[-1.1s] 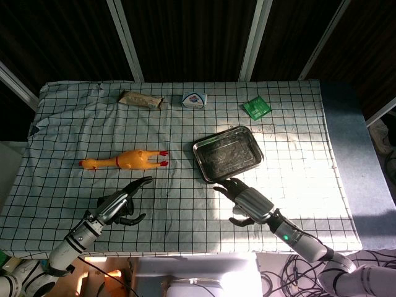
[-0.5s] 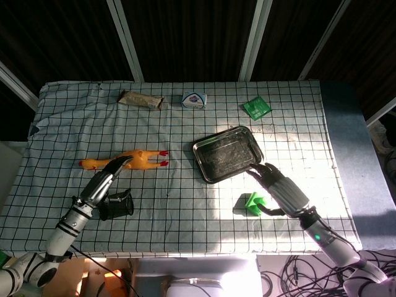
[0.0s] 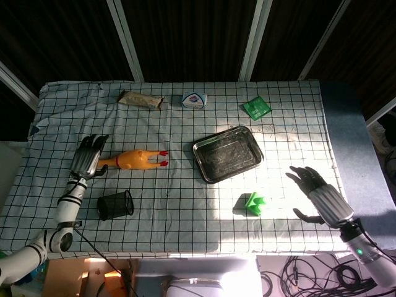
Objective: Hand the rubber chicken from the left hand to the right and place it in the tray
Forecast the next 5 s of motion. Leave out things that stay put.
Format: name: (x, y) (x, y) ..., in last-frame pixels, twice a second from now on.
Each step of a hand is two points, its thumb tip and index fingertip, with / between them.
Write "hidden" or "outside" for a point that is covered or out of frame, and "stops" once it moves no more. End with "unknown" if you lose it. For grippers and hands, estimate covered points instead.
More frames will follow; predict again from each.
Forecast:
orange rubber chicken: (129, 160) (129, 160) (131, 160) (137, 156) (151, 161) (166, 170) (172, 173) (175, 176) (177, 176) stops
left hand: (107, 165)/(108, 135) (113, 169)/(114, 151) (117, 168)/(118, 155) (122, 165)/(123, 153) (136, 169)/(137, 158) (150, 176)/(151, 165) (155, 179)/(157, 168) (156, 180)/(158, 170) (154, 181)/(155, 171) stops
right hand: (293, 209)/(285, 173) (298, 210)/(291, 174) (302, 211)/(295, 174) (295, 207)/(288, 171) (265, 191)/(258, 153) (218, 185)/(209, 150) (190, 185)/(182, 159) (181, 182)/(177, 166) (185, 184)/(180, 165) (184, 187)/(175, 152) (184, 181)/(181, 163)

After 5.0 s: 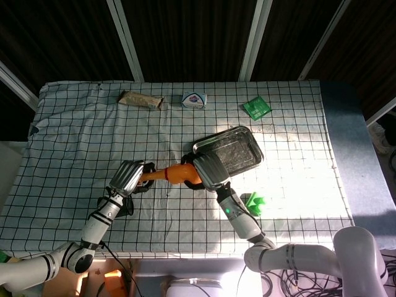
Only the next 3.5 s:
orange rubber chicken: (178, 174) (176, 172) (177, 174) (185, 172) (210, 160) (235, 149) (231, 152) (230, 148)
left hand: (153, 180)/(155, 171) (150, 179)/(152, 170) (152, 180)/(154, 170) (146, 176)/(148, 158) (129, 168)/(129, 137) (113, 167)/(110, 134) stops
right hand: (184, 181)/(181, 163) (184, 188)/(176, 150) (182, 189)/(175, 159) (189, 180)/(187, 162) (213, 167)/(213, 150) (239, 156)/(238, 139) (238, 161)/(238, 138) (243, 161)/(240, 129)

